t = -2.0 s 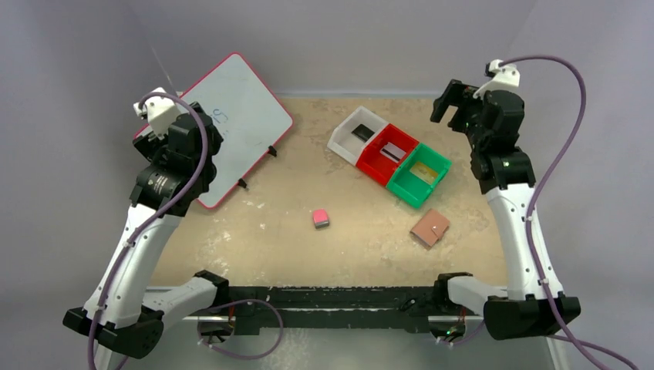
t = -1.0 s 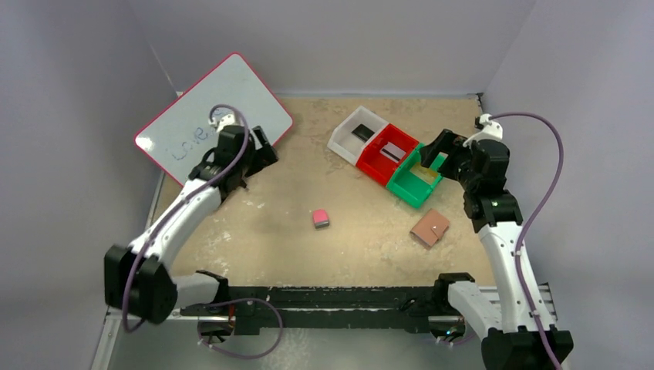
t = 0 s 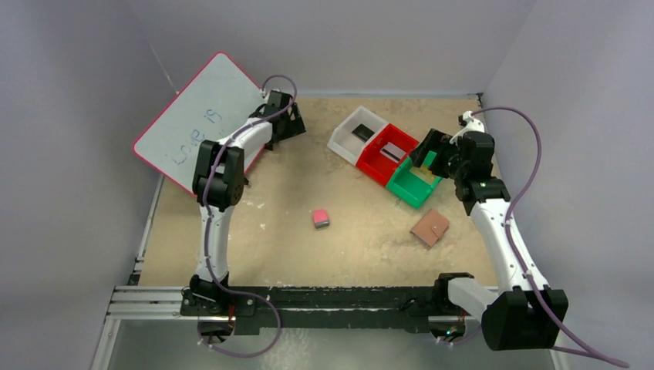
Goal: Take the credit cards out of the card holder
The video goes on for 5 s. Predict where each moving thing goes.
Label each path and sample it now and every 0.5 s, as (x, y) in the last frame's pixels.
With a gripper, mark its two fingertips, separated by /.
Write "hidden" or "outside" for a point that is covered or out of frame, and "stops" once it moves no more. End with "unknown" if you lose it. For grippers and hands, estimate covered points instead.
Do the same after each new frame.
pink-framed whiteboard: (206, 129) (188, 139) stops
pink eraser: (321, 218) (321, 218) (321, 218) (296, 226) (266, 249) stops
robot's left gripper: (277, 140)/(300, 132) (248, 135)/(271, 124) (267, 135)/(293, 125) (219, 172)/(245, 157) (203, 197)/(232, 180) (210, 204)/(238, 189) stops
robot's right gripper: (412, 153)/(438, 161) (395, 160)/(418, 161) (344, 209)/(363, 206) (302, 220)/(317, 217) (269, 235)/(286, 229) (377, 212)/(403, 229) (394, 180)/(420, 195) (378, 148)/(402, 160) (366, 144)/(387, 152) (356, 149)/(377, 156) (346, 160)/(367, 165)

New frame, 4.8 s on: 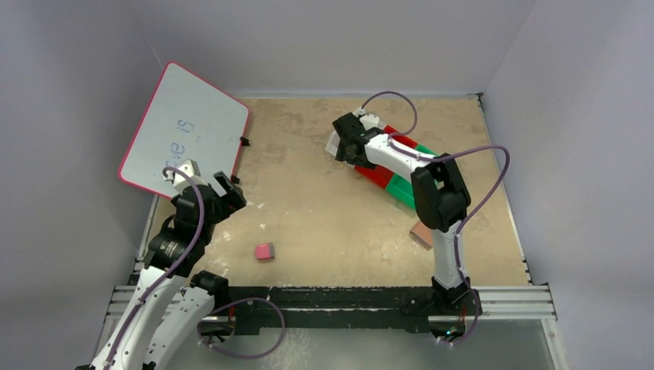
white, red and green bin set: (386, 158) (381, 167) (369, 186) (364, 194) (364, 194) (364, 192) (366, 184) (367, 175) (367, 172) (367, 172) (359, 169)
robot's right gripper: (348, 159)/(369, 164) (341, 168)/(362, 171) (327, 204)/(346, 197) (324, 199)/(350, 189) (351, 225)/(378, 228) (359, 241)/(386, 250) (366, 220)/(393, 227) (362, 199)/(390, 201) (375, 165)/(403, 169) (363, 170)/(390, 169) (355, 166)/(381, 163)

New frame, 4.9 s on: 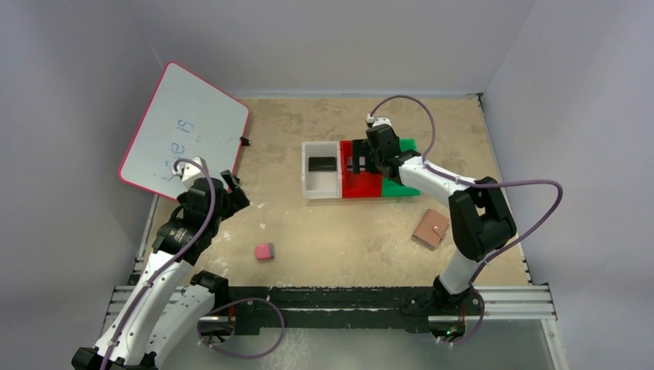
brown leather card holder: (431, 229) (431, 229) (431, 229) (428, 226) (406, 218) (396, 216) (396, 216) (396, 216) (385, 223) (357, 234) (337, 239)
robot's right gripper: (356, 166)/(383, 163) (347, 165)/(372, 162) (397, 150)/(425, 161) (425, 205)/(444, 226) (394, 210)/(409, 223) (402, 203)/(420, 218) (398, 196)/(416, 205) (397, 202)/(415, 210) (387, 206)/(405, 213) (355, 225)/(374, 226) (333, 215)/(360, 215)

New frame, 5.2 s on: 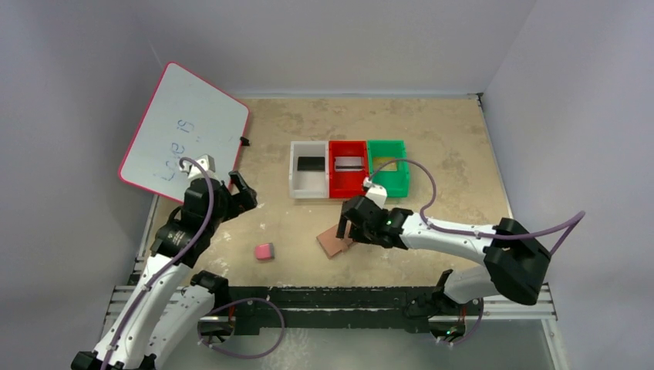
robot's left gripper: (225, 204)/(255, 192) (255, 197)/(279, 187) (293, 217)/(316, 212) (310, 227)/(331, 226) (313, 245)/(324, 245) (310, 239)/(322, 239) (312, 238)/(325, 237) (318, 236)/(325, 236) (320, 235)/(325, 234) (316, 238)/(322, 237) (315, 240)/(323, 239)
robot's right gripper: (339, 231)/(363, 235) (330, 236)/(349, 242) (338, 211)/(357, 215) (354, 218)/(378, 226) (341, 233)/(358, 240) (332, 227)/(350, 231) (330, 233)/(349, 237) (337, 233)/(343, 235) (345, 237)/(347, 238) (356, 250)/(364, 253) (352, 249)/(361, 252)

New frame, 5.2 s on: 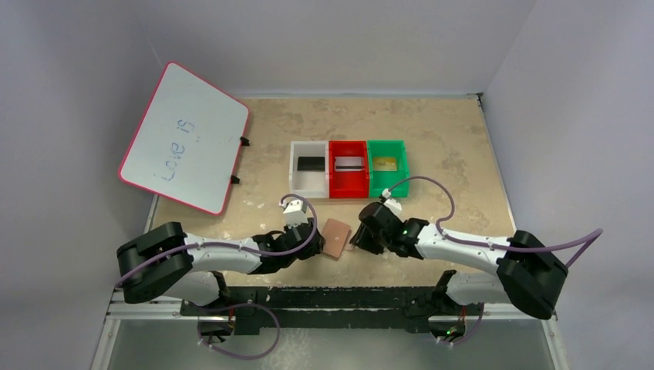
brown leather card holder: (334, 238) (335, 239) (335, 238) (333, 234) (335, 230) (341, 228) (346, 229) stops
robot's left gripper: (316, 241)/(324, 240) (316, 241)/(325, 240) (314, 242)/(323, 241) (293, 232)/(307, 228) (277, 233)/(291, 229) (288, 233)/(303, 230) (322, 226)/(339, 226) (335, 230)/(351, 231) (328, 227)/(346, 227) (329, 230)/(348, 229) (332, 232)/(350, 232)
robot's right gripper: (351, 241)/(358, 244) (357, 247)/(361, 248) (358, 244)/(358, 244) (350, 232)/(350, 232) (336, 220)/(336, 220) (367, 223)/(367, 223) (383, 234)/(383, 234) stops

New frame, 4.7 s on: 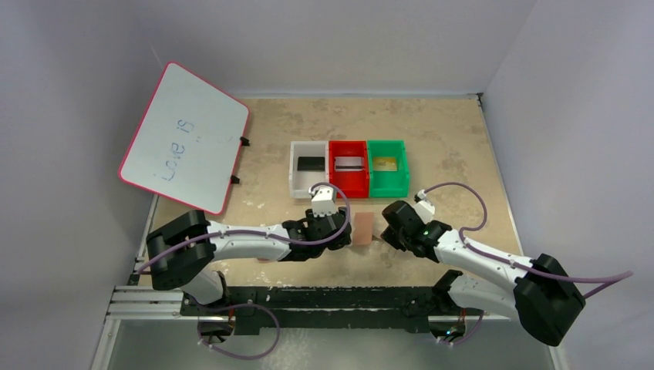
robot's left gripper: (330, 230)/(349, 230) (338, 232)/(356, 231) (356, 234)/(373, 235) (361, 239)/(377, 239) (362, 241)/(375, 242) (360, 241)/(374, 242) (360, 240)/(373, 241) (349, 227)/(367, 227) (325, 227)/(347, 225) (305, 226)/(326, 222) (299, 227)/(320, 222)
robot's right gripper: (384, 234)/(384, 234) (384, 234)/(384, 234) (383, 232)/(387, 235) (389, 225)/(396, 230) (380, 218)/(381, 219) (368, 210)/(369, 210) (365, 223)/(366, 223) (366, 226)/(367, 227) (364, 228)/(365, 229) (351, 229)/(353, 229) (335, 238)/(337, 238)

